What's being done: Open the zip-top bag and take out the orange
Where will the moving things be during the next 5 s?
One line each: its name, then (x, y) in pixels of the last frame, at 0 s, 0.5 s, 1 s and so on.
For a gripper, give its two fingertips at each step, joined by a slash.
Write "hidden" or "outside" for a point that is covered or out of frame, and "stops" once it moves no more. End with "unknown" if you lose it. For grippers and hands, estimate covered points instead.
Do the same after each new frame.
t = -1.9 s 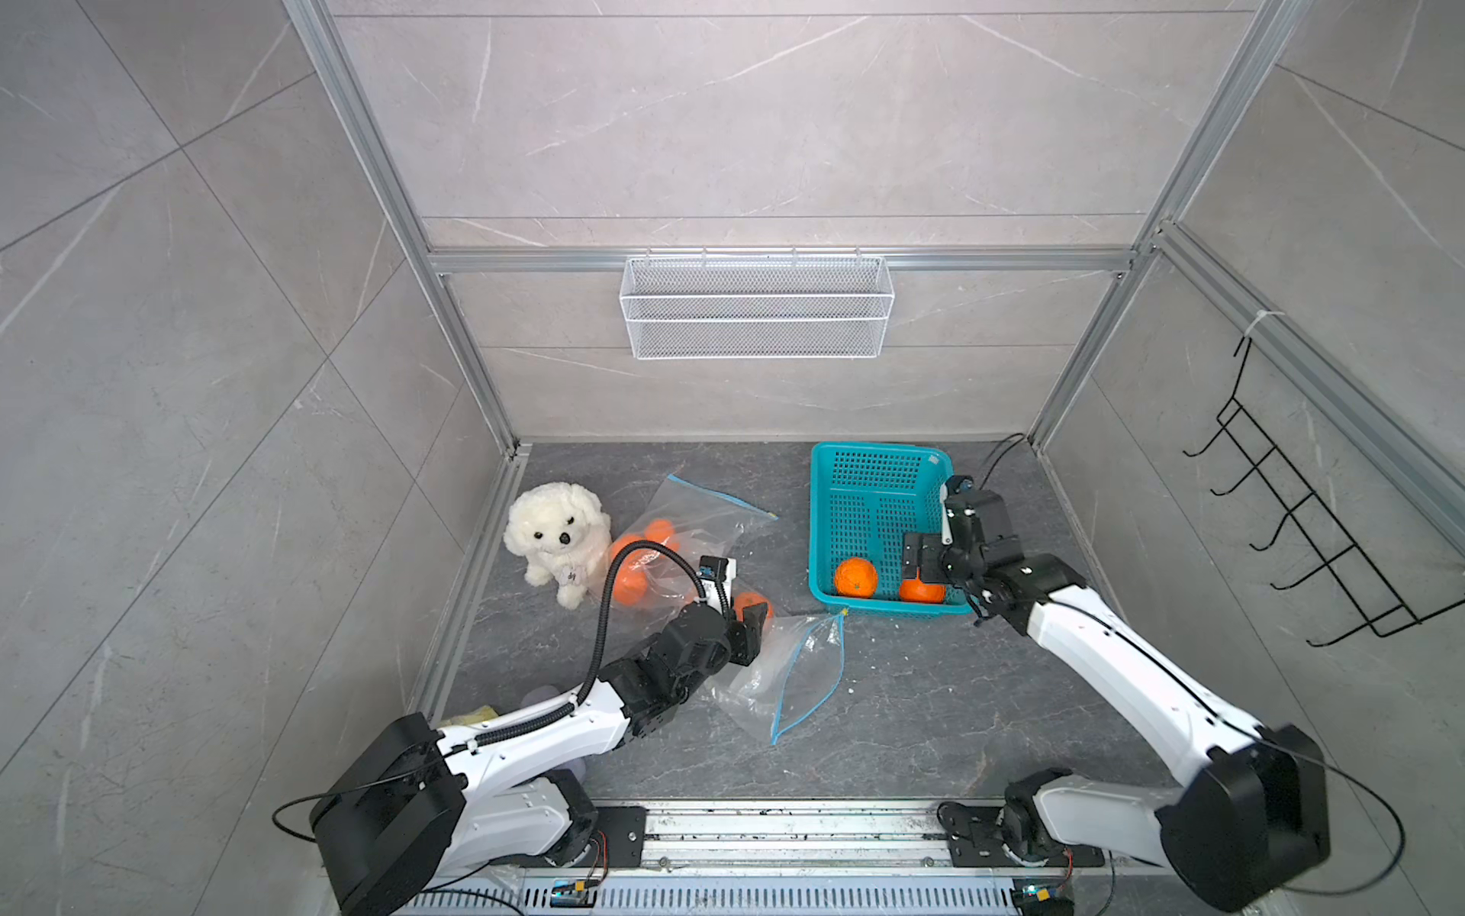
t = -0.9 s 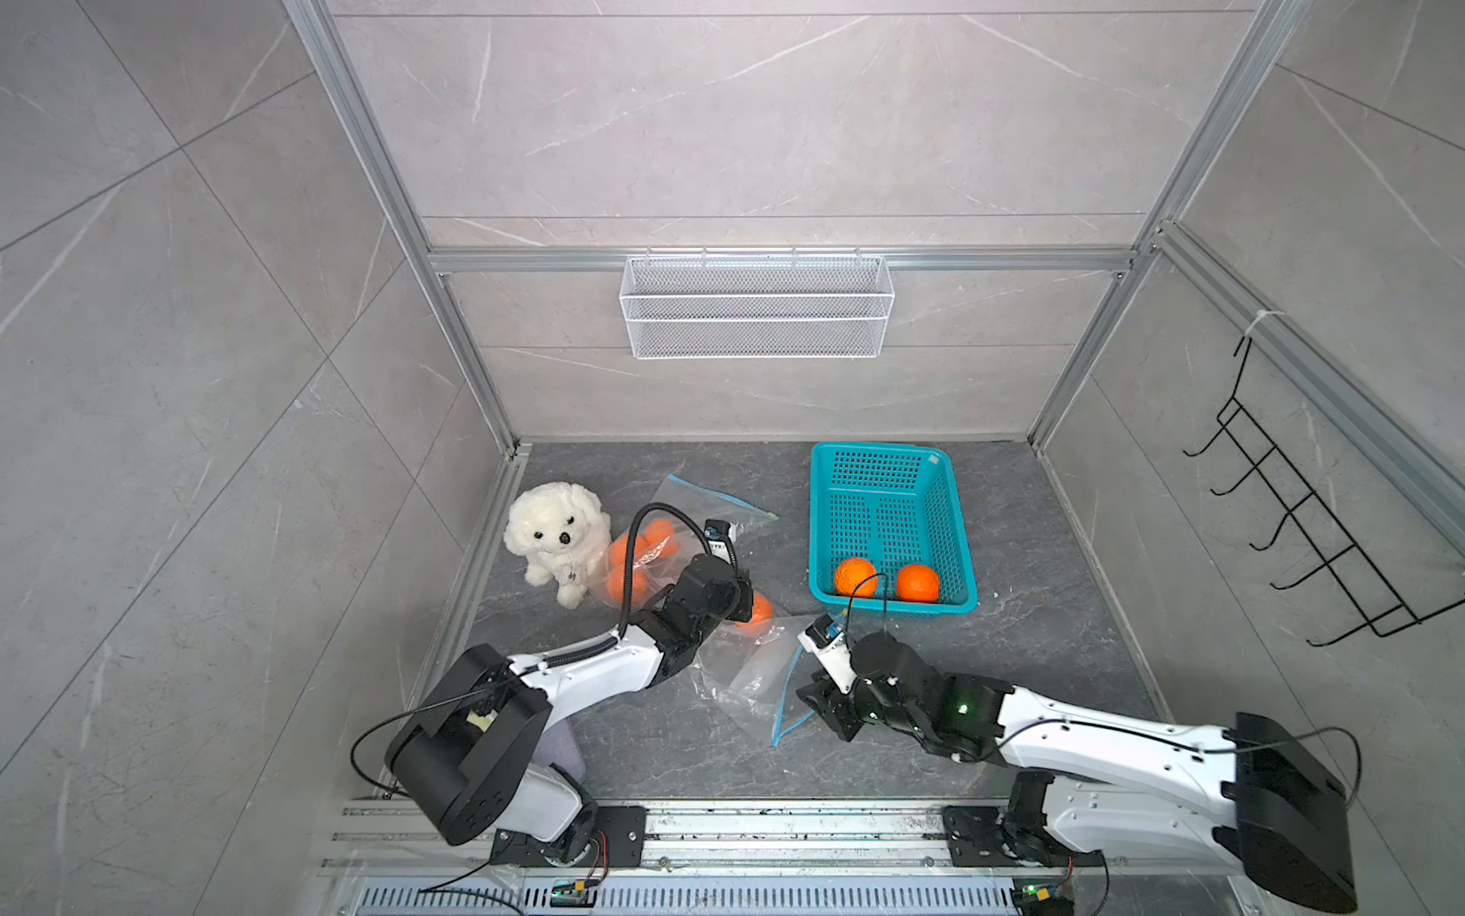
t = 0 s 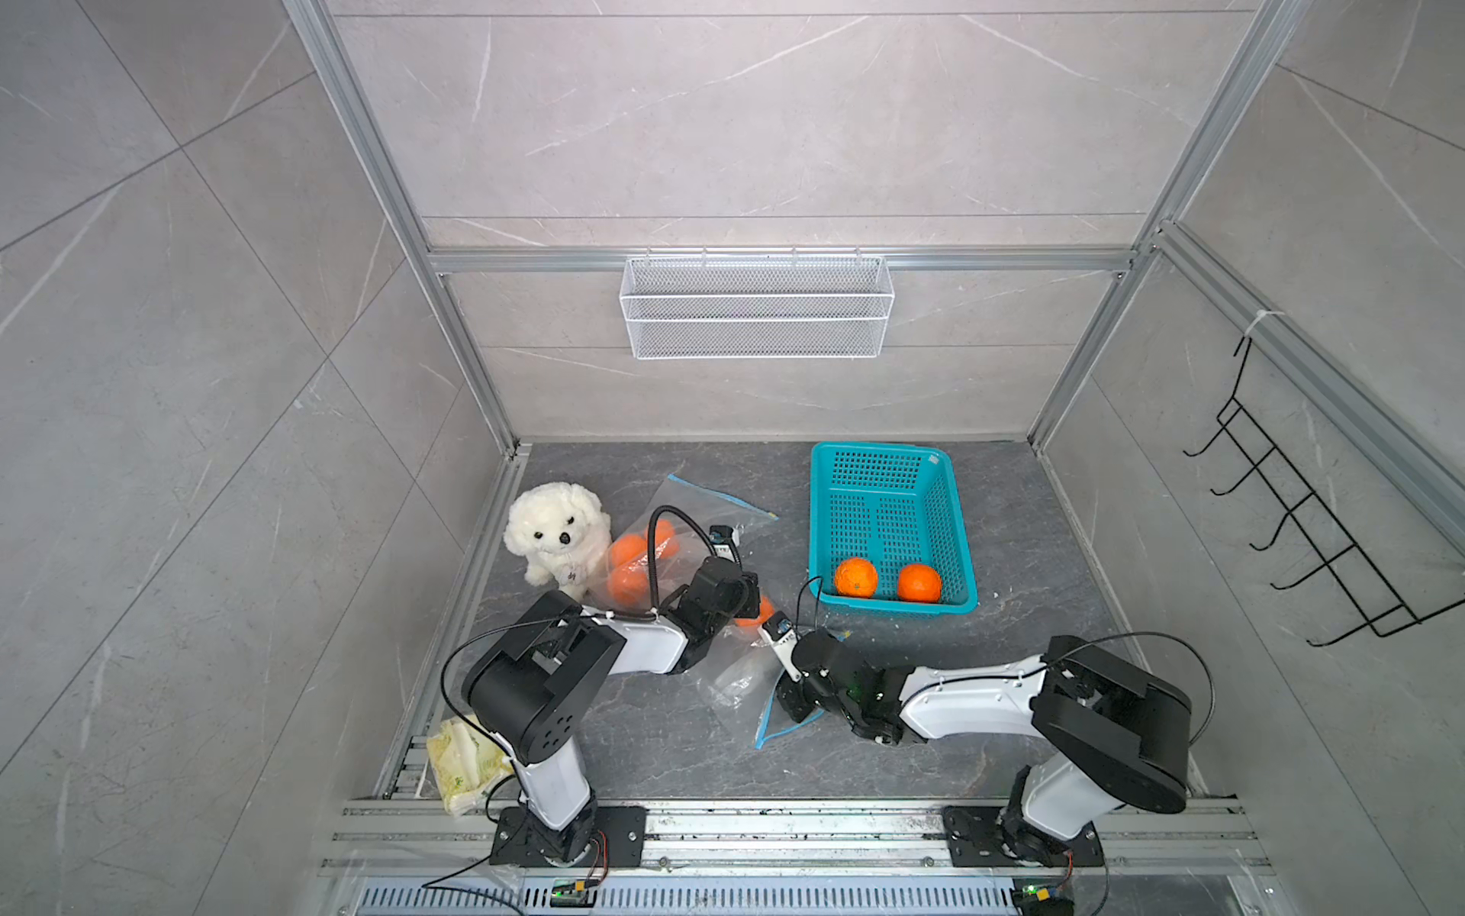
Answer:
orange: (755, 614) (755, 619) (755, 625) hidden hidden hidden (757, 650) (750, 643) (770, 653) (790, 664) (776, 672)
robot's left gripper: (749, 578)/(750, 578) (742, 578)/(757, 576) (756, 584)/(757, 584) (766, 598)/(767, 598) (765, 610)/(766, 610) (741, 608)/(760, 608) (753, 606)/(754, 606) (753, 600)/(755, 600) (769, 610)/(770, 610) (784, 616)/(785, 616) (770, 607)/(771, 607)
robot's right gripper: (766, 675)/(780, 662) (773, 676)/(797, 655) (756, 659)/(789, 634) (751, 653)/(786, 624) (738, 654)/(771, 622) (738, 652)/(763, 625) (752, 670)/(779, 640) (744, 661)/(769, 634) (765, 675)/(789, 649) (783, 681)/(808, 656) (779, 689)/(808, 659)

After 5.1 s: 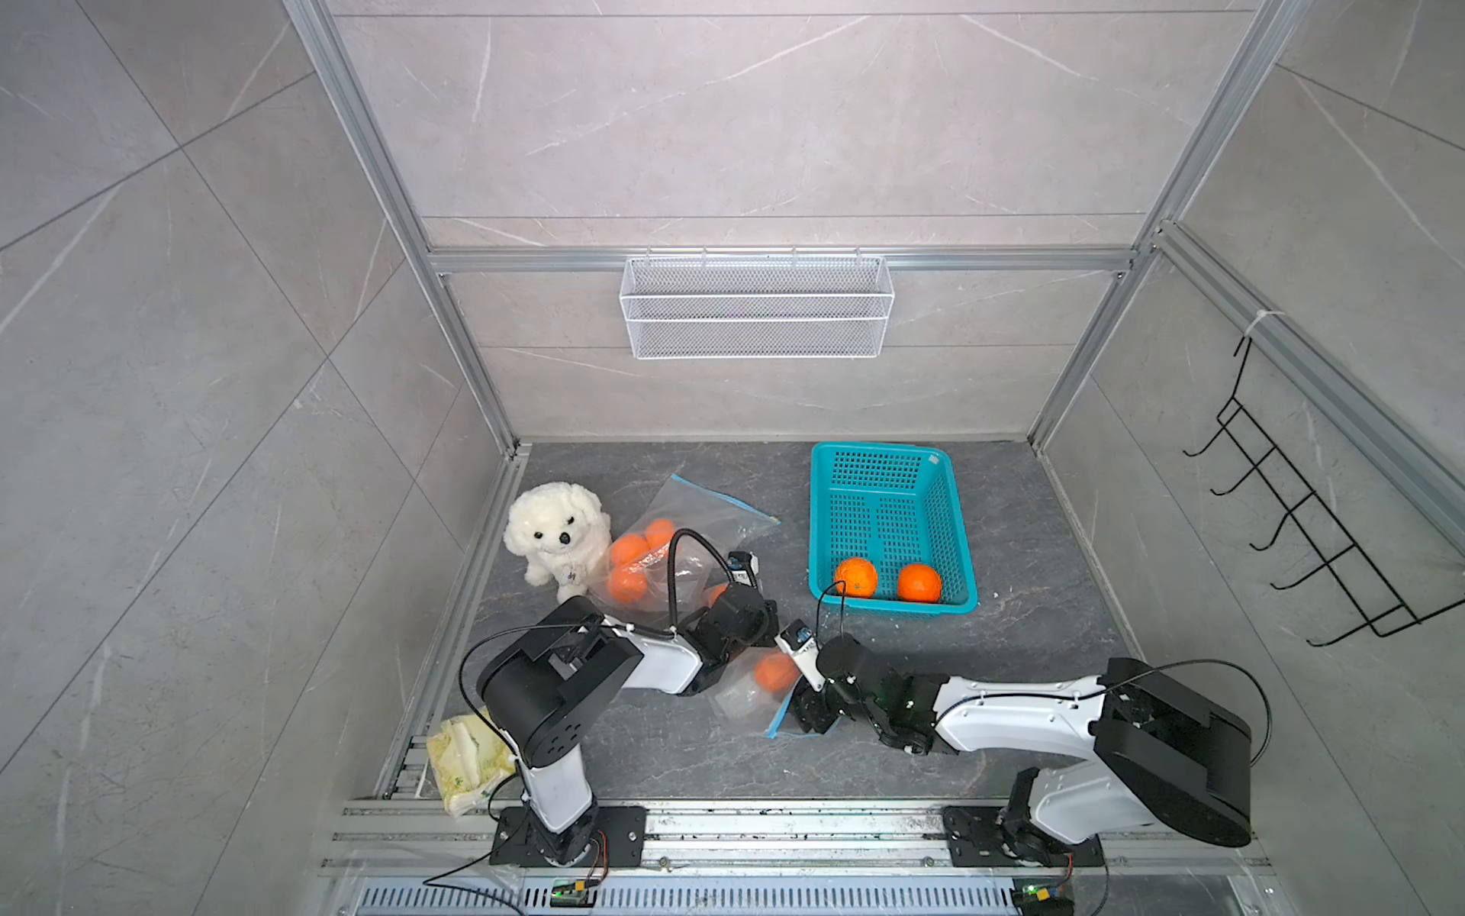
orange: (774, 673) (762, 676) (762, 676) (755, 672) (756, 669) (763, 671) (806, 660) (839, 607) (838, 497) (840, 537) (838, 547)
robot's left gripper: (767, 606)/(768, 606) (765, 608)/(766, 608) (763, 609)/(764, 609) (765, 614)/(766, 614) (762, 613)/(763, 613) (761, 613)/(763, 613) (762, 606)/(763, 606) (743, 595)/(770, 594) (758, 564)/(805, 566) (763, 574)/(810, 576) (737, 587)/(789, 592)
robot's right gripper: (777, 694)/(804, 665) (769, 704)/(797, 674) (774, 715)/(793, 695) (752, 702)/(787, 671) (748, 688)/(783, 657) (753, 680)/(776, 659) (787, 693)/(810, 669) (833, 606)/(865, 591) (826, 508)/(855, 504) (826, 548)/(852, 544) (823, 549)/(860, 542)

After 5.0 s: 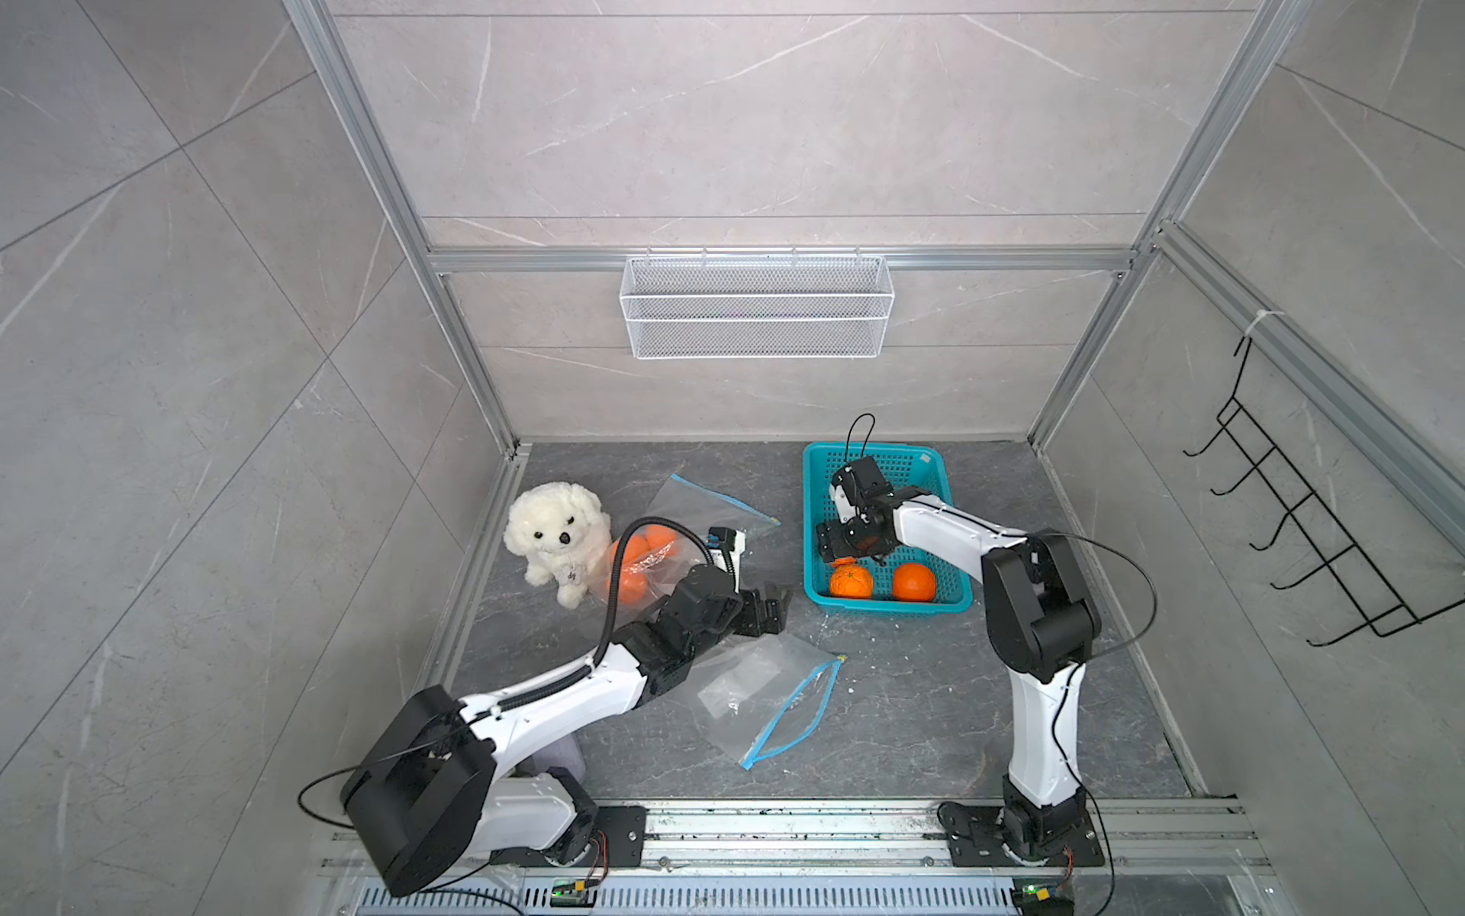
clear zip-top bag with blue seal: (758, 682) (753, 678) (742, 674) (732, 664) (732, 664) (737, 664) (744, 664) (750, 664) stops
orange: hidden (712, 598) (710, 600) (704, 594) (703, 593) (713, 600) (720, 606) (721, 607) (724, 603) (736, 611) (746, 620)
robot's left gripper: (739, 585)/(791, 590) (721, 649)/(767, 664) (752, 664)/(763, 668) (773, 648)/(774, 648) (689, 627)/(718, 628) (723, 670)/(741, 673) (748, 669)/(775, 677) (675, 614)/(706, 611) (696, 616)/(706, 615) (715, 604)/(716, 604) (719, 601)/(720, 601)
robot's right gripper: (822, 550)/(859, 544) (821, 622)/(840, 611) (803, 722)/(815, 711) (749, 694)/(770, 673) (760, 702)/(792, 669) (767, 698)/(803, 661) (787, 694)/(814, 663) (790, 699)/(815, 669) (783, 708)/(808, 676) stops

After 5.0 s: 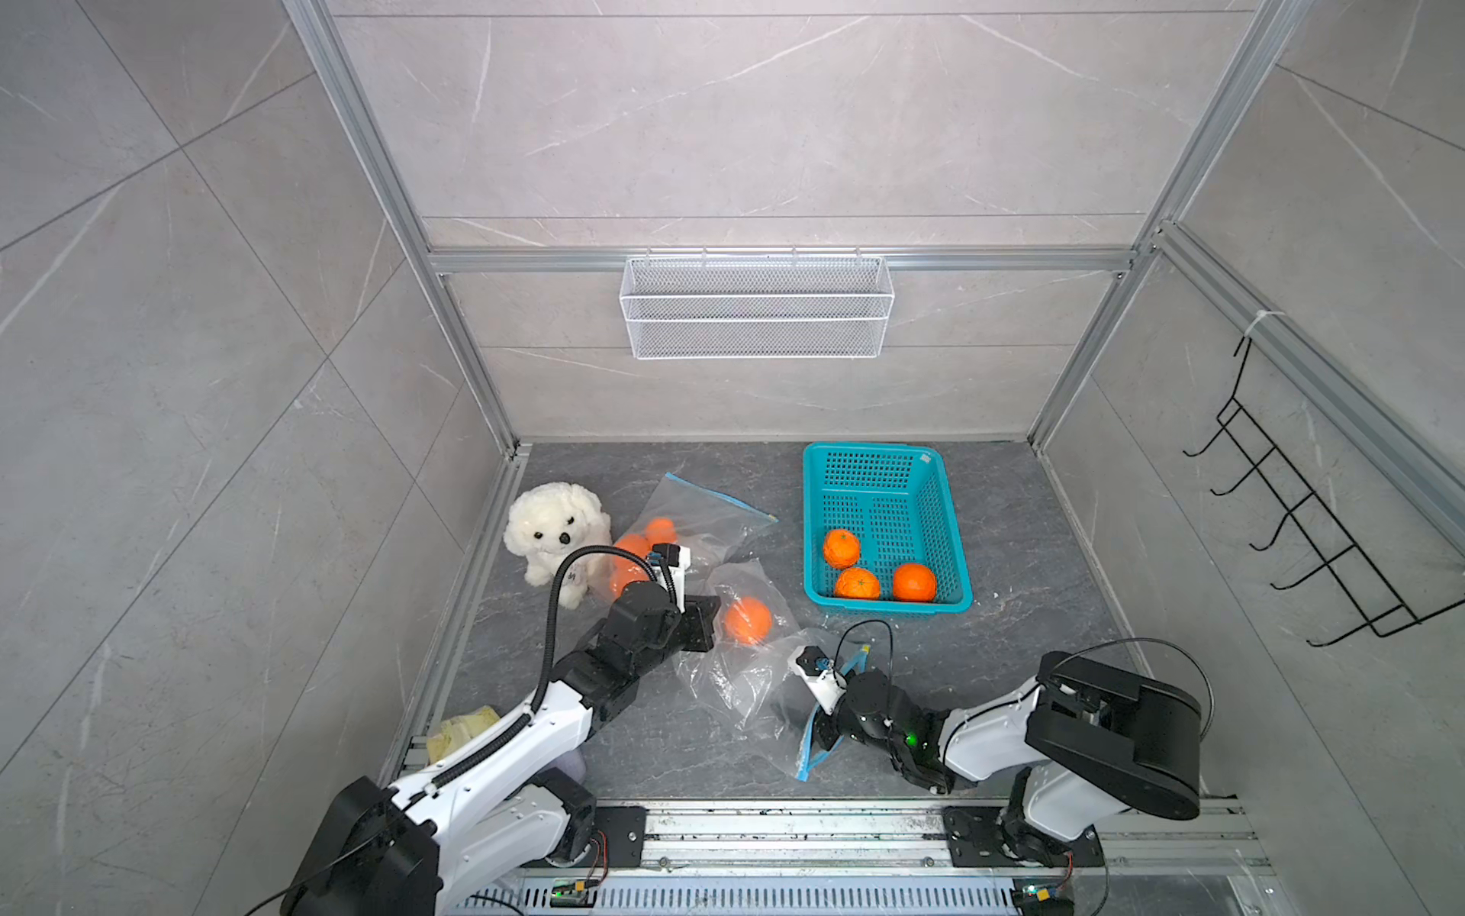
orange: (746, 621) (774, 662) (769, 655) (771, 650) (776, 651) (781, 652) (792, 645) (827, 607) (862, 569) (890, 540) (886, 550)
robot's left gripper: (718, 601)/(719, 601) (698, 626)/(699, 626) (675, 635)/(704, 632) (720, 619)/(759, 621) (756, 611)/(780, 612) (770, 616)/(774, 616) (759, 624)/(766, 624) (738, 630)/(745, 629) (717, 631)/(748, 628) (720, 616)/(772, 621) (737, 635)/(791, 648)
robot's right gripper: (774, 706)/(803, 667) (778, 706)/(808, 665) (768, 699)/(800, 655) (763, 694)/(798, 647) (762, 673)/(800, 630) (752, 654)/(786, 620) (771, 669)/(799, 641) (795, 664)/(824, 637) (850, 586)/(889, 574) (873, 527)/(910, 526) (869, 538)/(904, 538)

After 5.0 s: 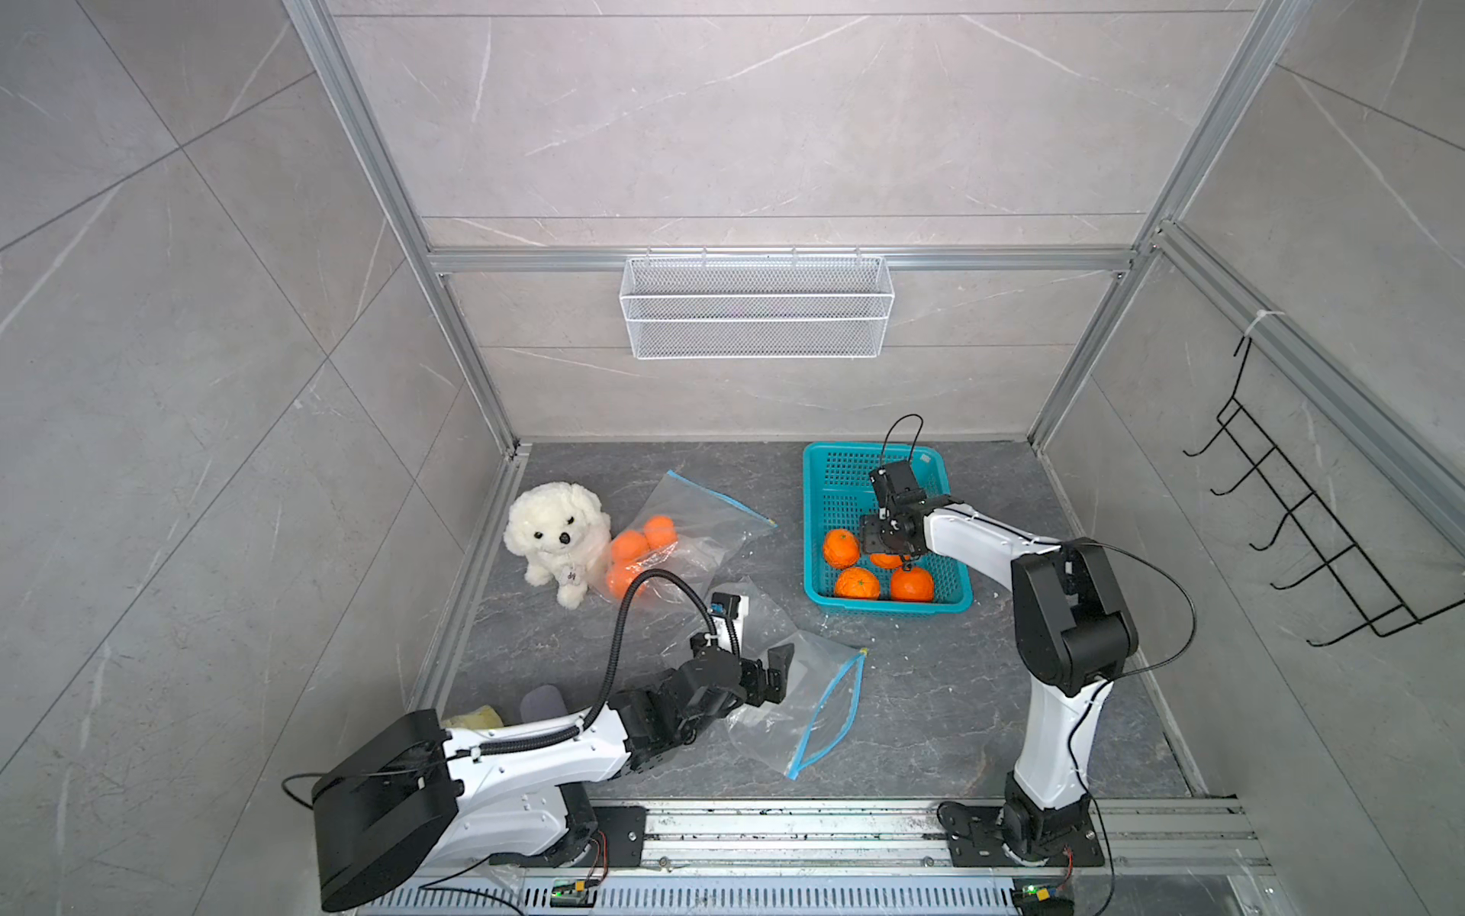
clear zip-top bag with blue seal: (778, 685) (778, 685) (767, 682) (706, 684) (681, 732) (678, 747) (678, 749) (671, 747) (671, 749) (670, 742) (670, 725)
robot's left gripper: (737, 635)/(791, 648) (759, 650)/(811, 667) (752, 677)/(803, 691) (682, 682)/(733, 680) (647, 673)/(701, 667) (699, 616)/(757, 614) (715, 621)/(768, 608) (709, 638)/(761, 623) (725, 590)/(774, 575) (717, 578)/(764, 560) (719, 579)/(765, 558)
robot's right gripper: (869, 538)/(904, 538) (876, 544)/(914, 546) (871, 538)/(915, 541) (819, 525)/(864, 516) (762, 537)/(798, 516) (776, 545)/(814, 522) (805, 558)/(842, 532) (805, 571)/(841, 545) (802, 665)/(823, 640) (756, 754)/(775, 712) (747, 684)/(776, 654)

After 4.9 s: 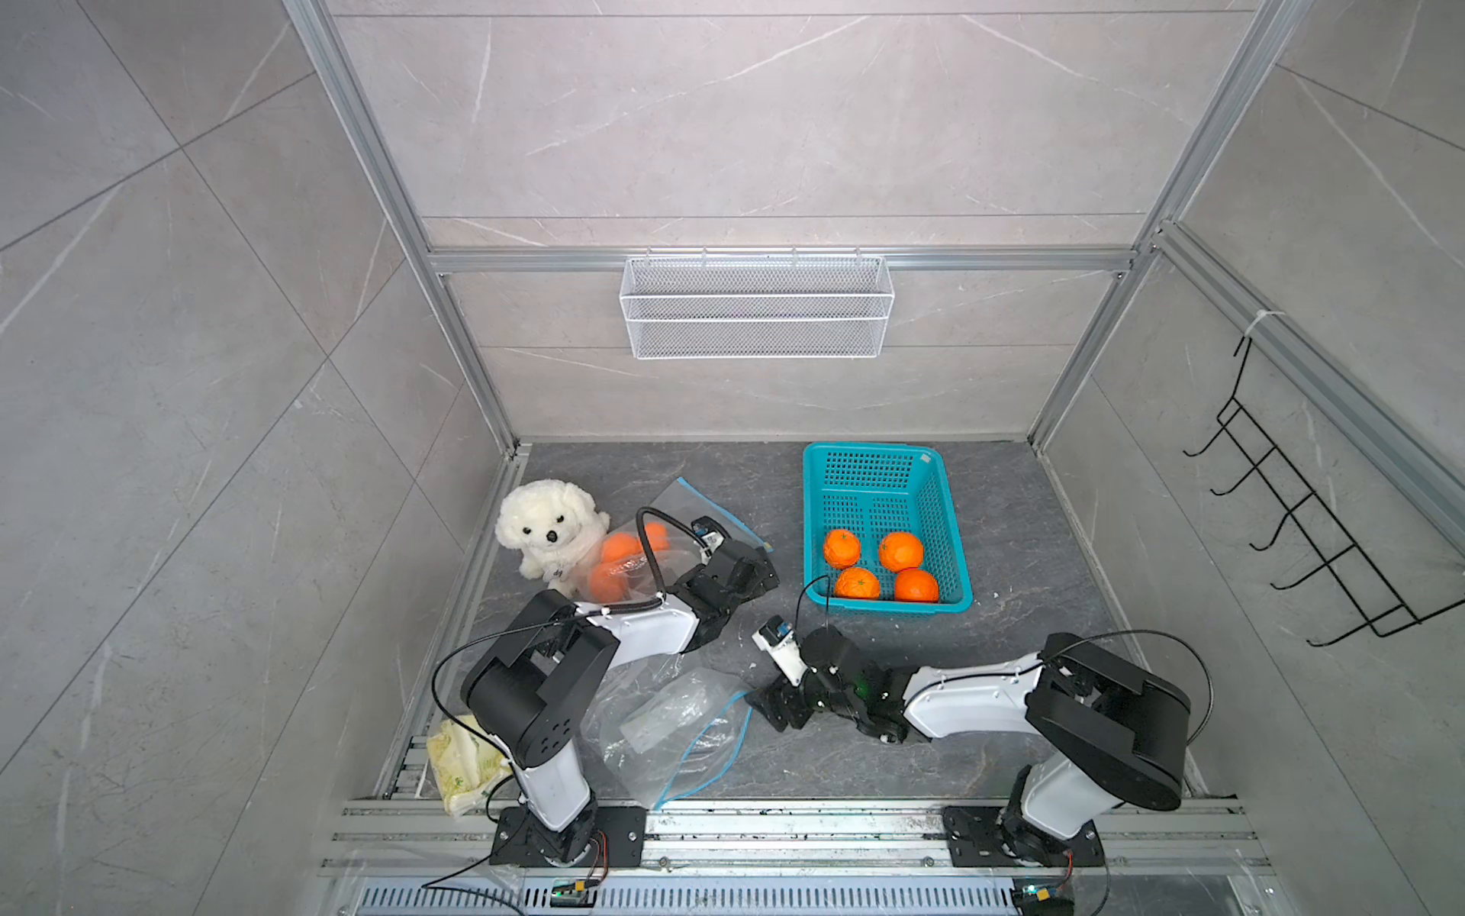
clear zip-top bag with blue seal: (666, 726) (694, 719) (712, 717) (717, 717) stops
clear zip-top bag with blue seal: (671, 547) (671, 545) (671, 545) (668, 545) (664, 547) (667, 540) (670, 539) (677, 541) (699, 544) (702, 550) (710, 556)
orange: (652, 538) (650, 536) (652, 536) (652, 536) (652, 536) (653, 535) (656, 534) (672, 536) (711, 549) (723, 550) (737, 553)
orange: (620, 550) (618, 547) (620, 547) (620, 547) (620, 547) (621, 549) (626, 548) (641, 549) (684, 555) (693, 563) (709, 571)
orange: (609, 582) (609, 582) (611, 579) (611, 582) (611, 584) (609, 582) hidden hidden (664, 589) (664, 589) (681, 596)
robot's left gripper: (719, 578)/(765, 558) (722, 568)/(758, 545) (745, 558)/(746, 558) (750, 547)/(751, 546) (744, 553)/(781, 552) (729, 530)/(773, 553) (724, 537)/(745, 550) (737, 549)/(738, 549) (739, 504)/(740, 504) (727, 493)/(728, 494) (740, 505)/(741, 505)
robot's right gripper: (747, 698)/(775, 666) (752, 676)/(779, 644) (765, 676)/(792, 643) (773, 674)/(800, 640) (791, 697)/(825, 654) (797, 697)/(830, 655) (808, 691)/(841, 647) (804, 678)/(841, 636) (784, 569)/(826, 527) (796, 515)/(828, 471) (778, 519)/(794, 471)

